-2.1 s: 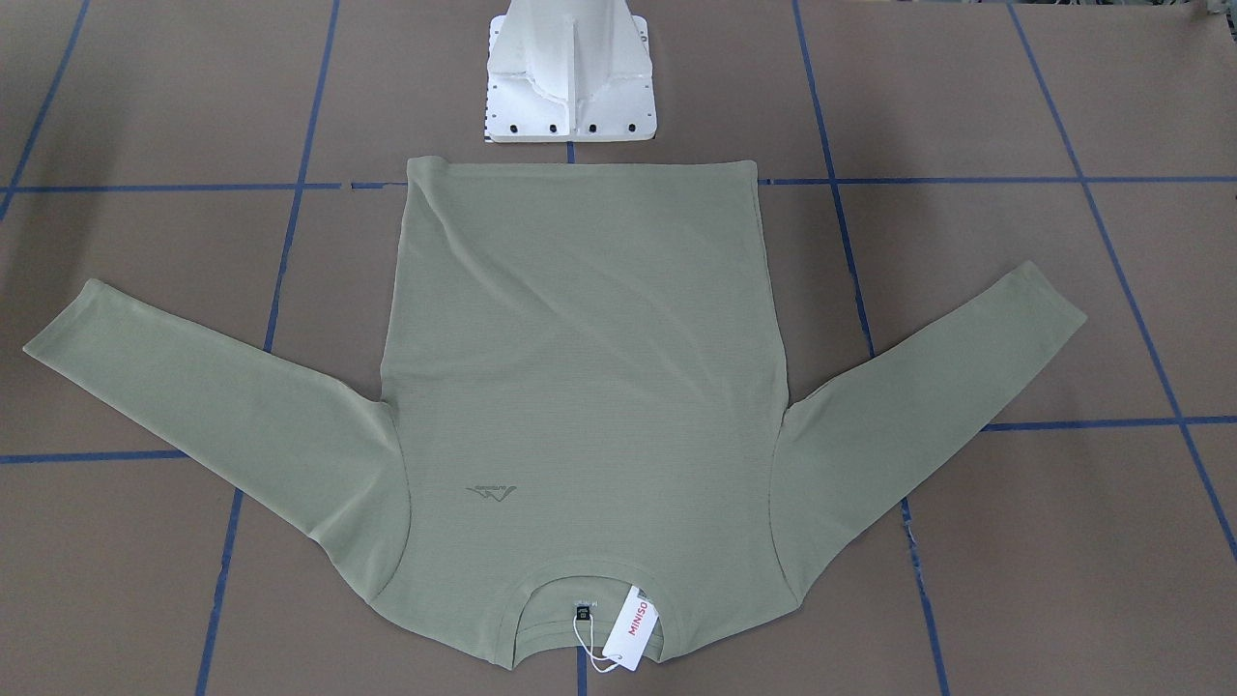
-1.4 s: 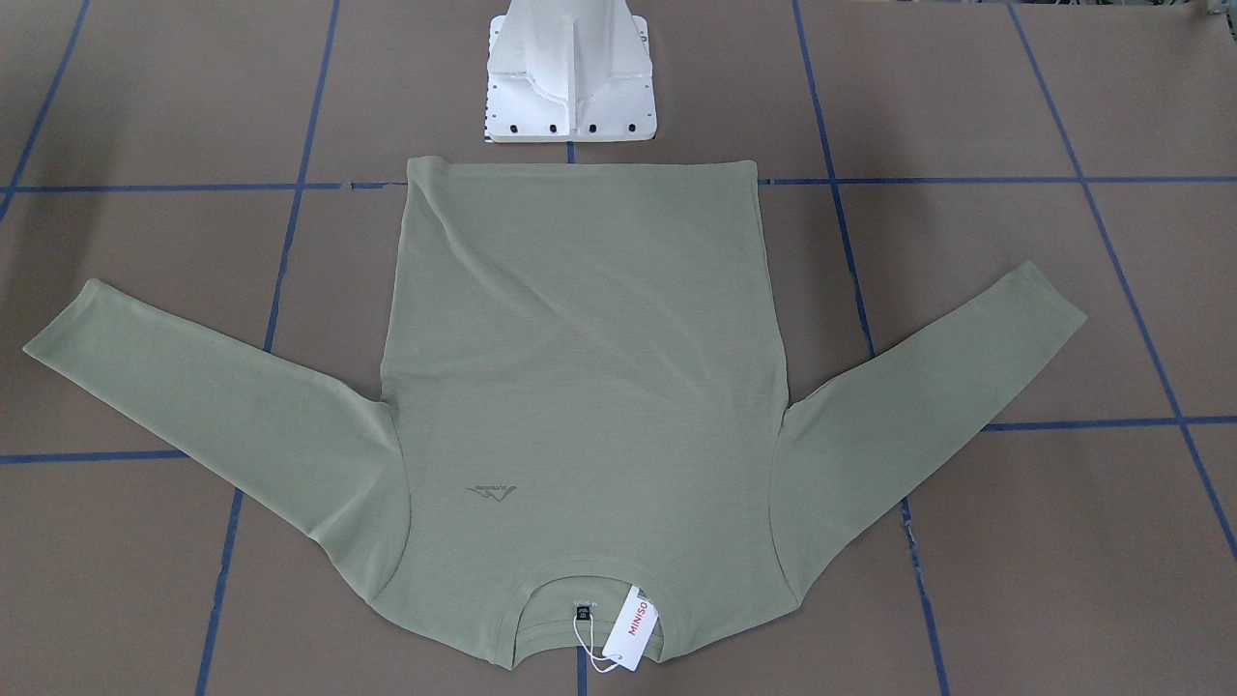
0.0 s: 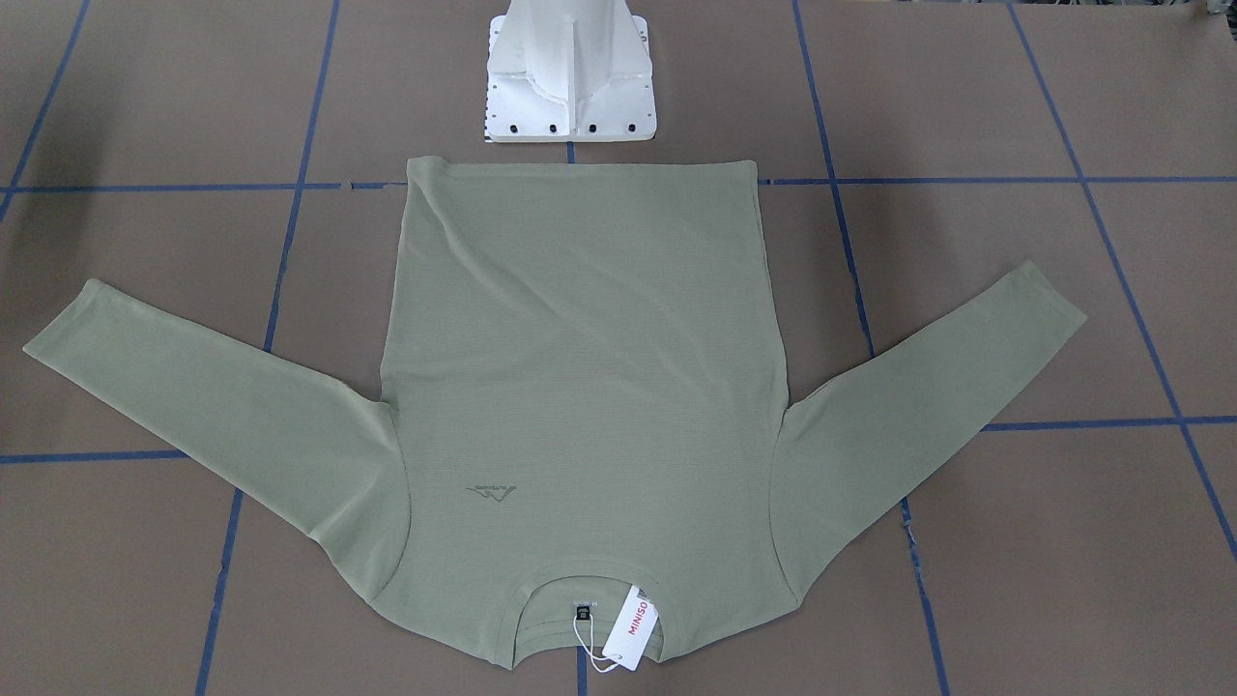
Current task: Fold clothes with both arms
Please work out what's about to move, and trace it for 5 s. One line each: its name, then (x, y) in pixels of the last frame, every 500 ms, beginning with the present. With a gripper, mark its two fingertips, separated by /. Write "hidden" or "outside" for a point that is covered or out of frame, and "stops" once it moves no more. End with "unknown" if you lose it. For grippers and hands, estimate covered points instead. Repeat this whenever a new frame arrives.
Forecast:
green long-sleeved shirt: (574, 412) (574, 412) (574, 412) (574, 412) (574, 412) (575, 412) (576, 412) (584, 412) (597, 413) (611, 413) (622, 412)
robot's right gripper: outside (35, 326)/outside (54, 343)/(5, 345) (58, 343)/(11, 346) (60, 346)/(22, 349) (44, 350)/(43, 350) (53, 347)/(52, 347) (86, 308)/(84, 308) (215, 305)/(213, 304) (444, 340)/(442, 339) (649, 403)/(647, 403)

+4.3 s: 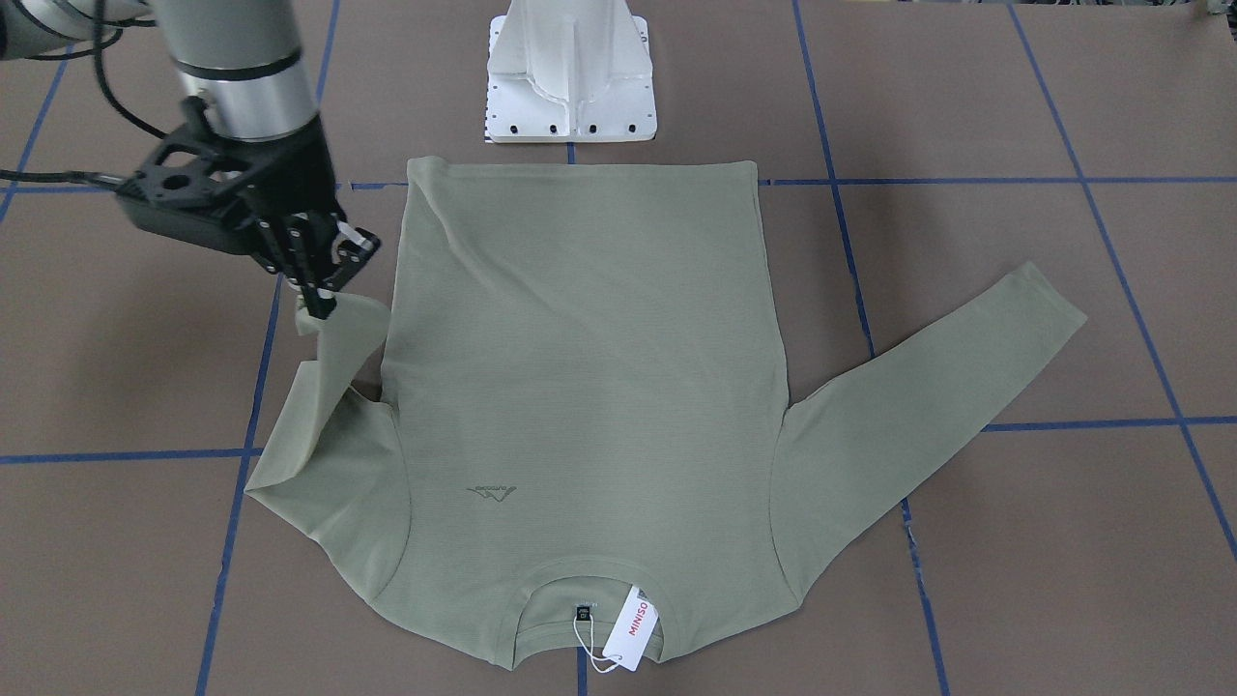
green long-sleeved shirt: (605, 414) (619, 412) (624, 411) stops
robot's left gripper: outside outside outside outside outside outside outside outside/(1174, 258) (1164, 276)/(1089, 250) (1090, 279)/(1025, 252) (1067, 284)/(1005, 258)
robot's right gripper: (340, 316)/(338, 315) (581, 382)/(580, 382) (707, 397)/(706, 397) (759, 381)/(757, 380) (777, 393)/(767, 391) (814, 393)/(762, 382) (754, 422)/(661, 405) (436, 443)/(333, 449) (118, 402)/(6, 425) (56, 377)/outside (48, 353)/outside

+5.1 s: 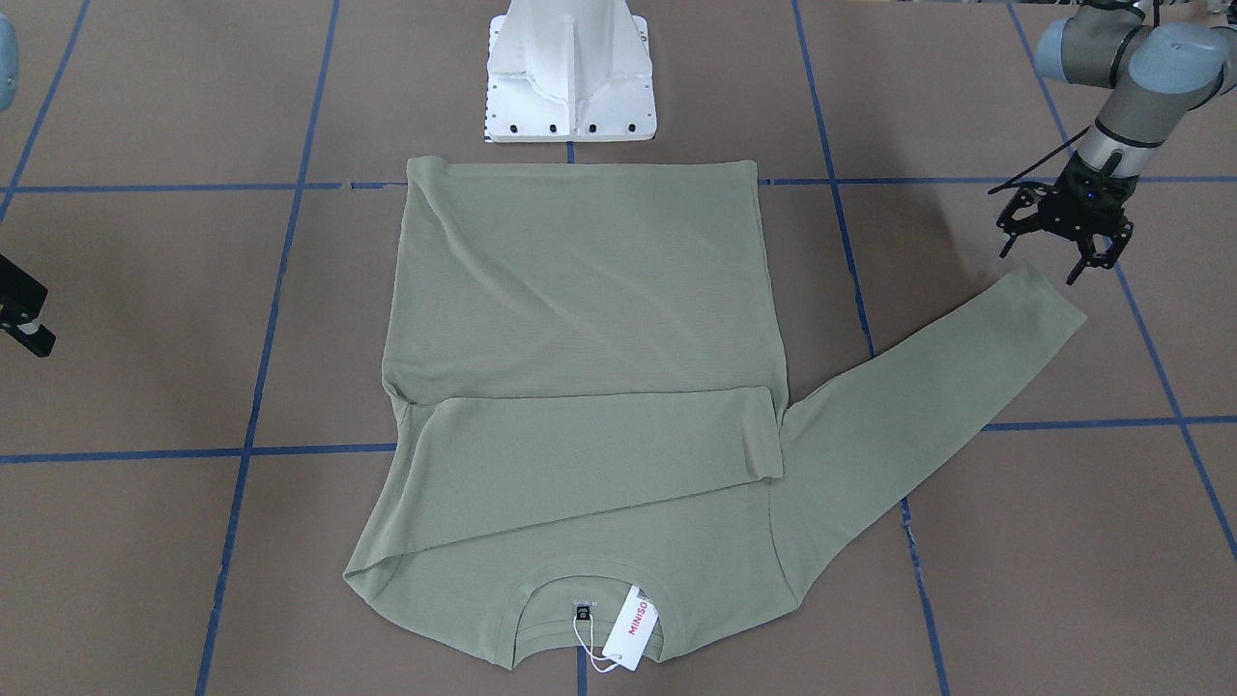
green long-sleeved shirt: (630, 410) (630, 410) (630, 410) (624, 412) (617, 413) (606, 414) (591, 414) stops
robot's left gripper: (1065, 284)/(1004, 259) (1042, 283)/(1016, 273) (1032, 280)/(1024, 277) (1015, 275)/(1014, 275) (1012, 308)/(1011, 308) (907, 368)/(906, 367) (658, 393)/(656, 393) (494, 383)/(493, 382) (435, 356)/(434, 355) (453, 352)/(410, 331) (614, 381)/(542, 347)
robot's right gripper: (47, 350)/outside (45, 348)/outside (43, 345)/outside (34, 333)/outside outside outside outside outside outside outside (141, 341)/(43, 370)

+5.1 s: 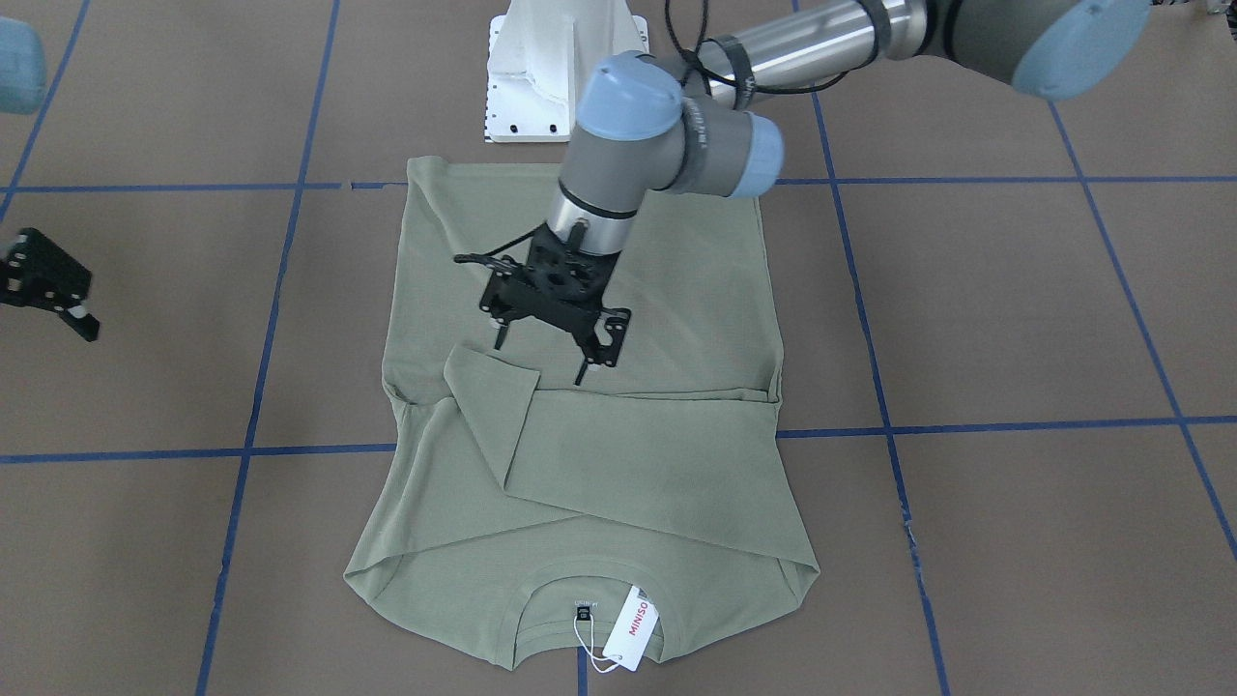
robot's left gripper: (666, 381)/(594, 344) (850, 359)/(778, 314) (888, 350)/(816, 303) stops
robot's right gripper: (204, 348)/(109, 375) (427, 373)/(345, 382) (537, 385)/(471, 390) (552, 385)/(500, 389) (553, 384)/(509, 388) (547, 382)/(514, 385) (534, 383)/(531, 383) (521, 391)/(521, 391) (442, 435)/(441, 436) (372, 467)/(371, 467) (397, 468)/(350, 479)

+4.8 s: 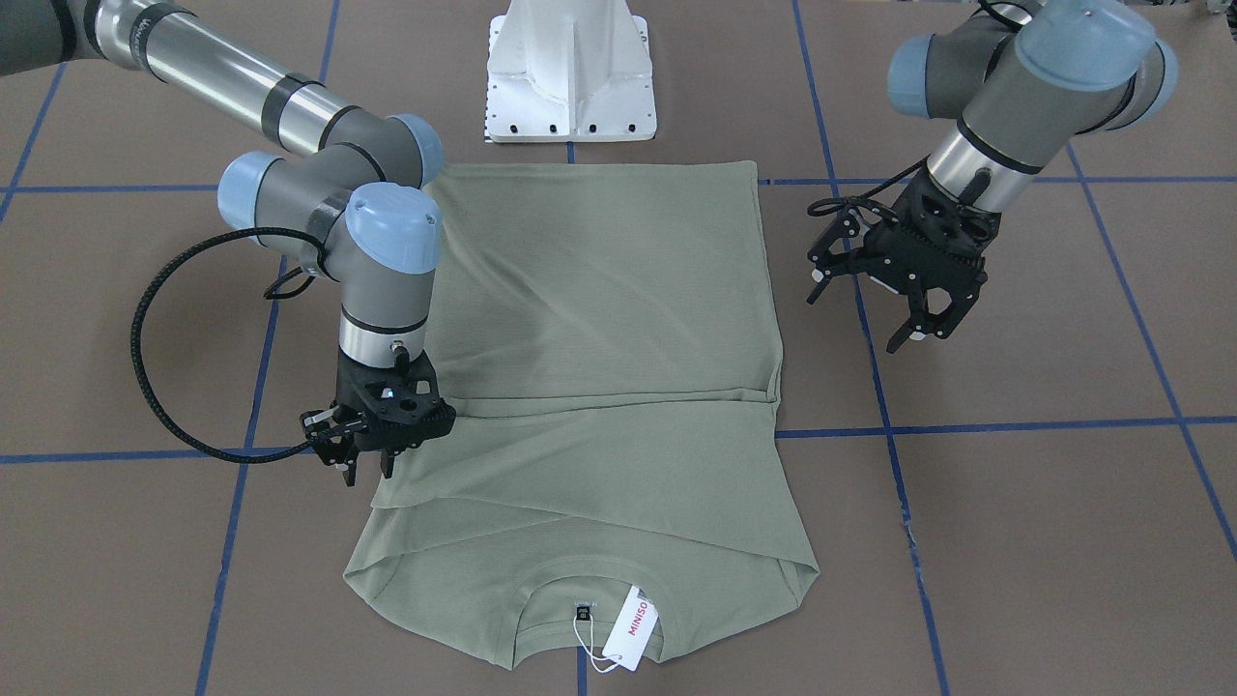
robot's left gripper: (885, 348)/(813, 302) (883, 337)/(809, 298) (870, 253)/(799, 224) (796, 190)/(741, 177) (759, 170)/(725, 170) (763, 182)/(729, 183) (758, 179)/(727, 179) (749, 180)/(734, 180) (739, 173)/(738, 173) (718, 144)/(717, 144) (713, 133)/(711, 133)
robot's right gripper: (381, 474)/(354, 480) (448, 423)/(370, 437) (453, 284)/(383, 289) (453, 173)/(392, 176) (458, 147)/(399, 151) (459, 148)/(400, 152) (458, 148)/(400, 152) (458, 148)/(400, 152) (455, 154)/(397, 157) (449, 167)/(402, 162) (440, 162)/(395, 157)

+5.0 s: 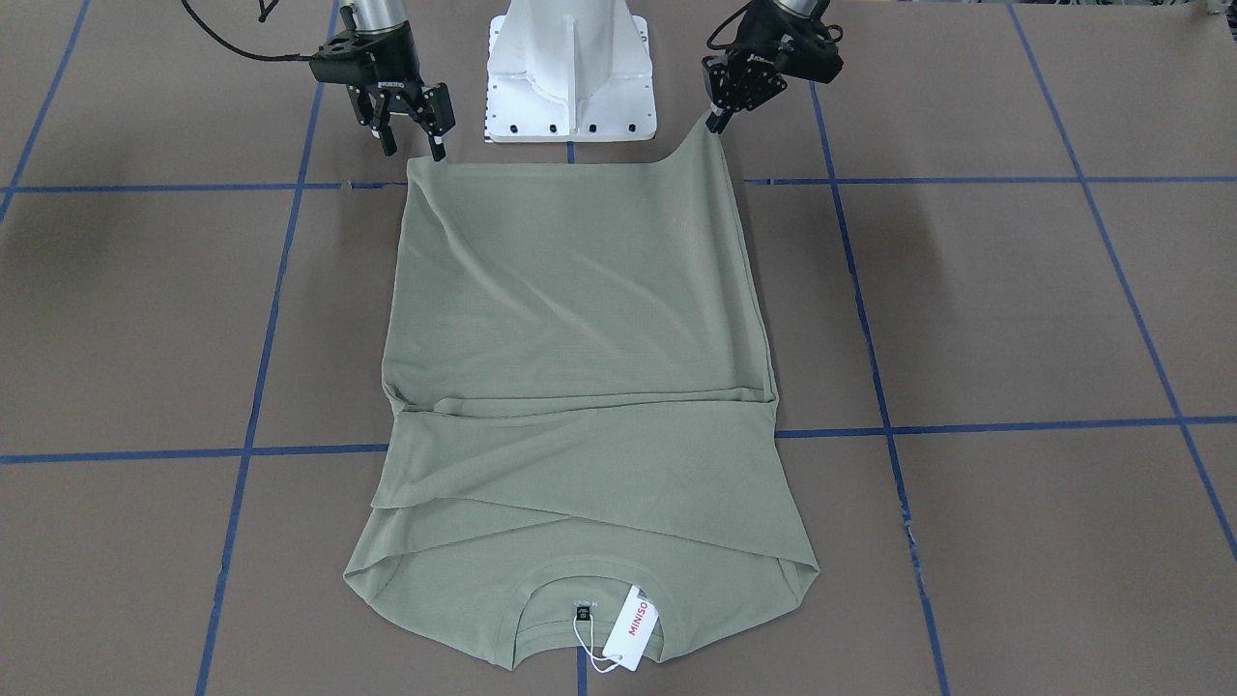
green long-sleeved shirt: (580, 410) (580, 410) (579, 403) (578, 391) (576, 379) (582, 378) (590, 379) (598, 381) (600, 386) (602, 392) (603, 396)
robot's left gripper: (713, 133)/(711, 133) (712, 132)/(711, 132) (710, 127)/(709, 127) (710, 127)/(709, 127) (714, 89)/(713, 88) outside (739, 83)/(737, 82) (784, 244)/(783, 244) (811, 356)/(809, 356) (823, 437)/(821, 437) (825, 447)/(823, 446)
robot's right gripper: (440, 162)/(395, 157) (439, 165)/(398, 160) (438, 171)/(398, 166) (427, 172)/(415, 171) (403, 142)/(401, 142) (367, 46)/(364, 46) (386, 101)/(384, 101) (398, 246)/(395, 245) (418, 399)/(415, 398) (408, 476)/(406, 475) (399, 485)/(395, 484)

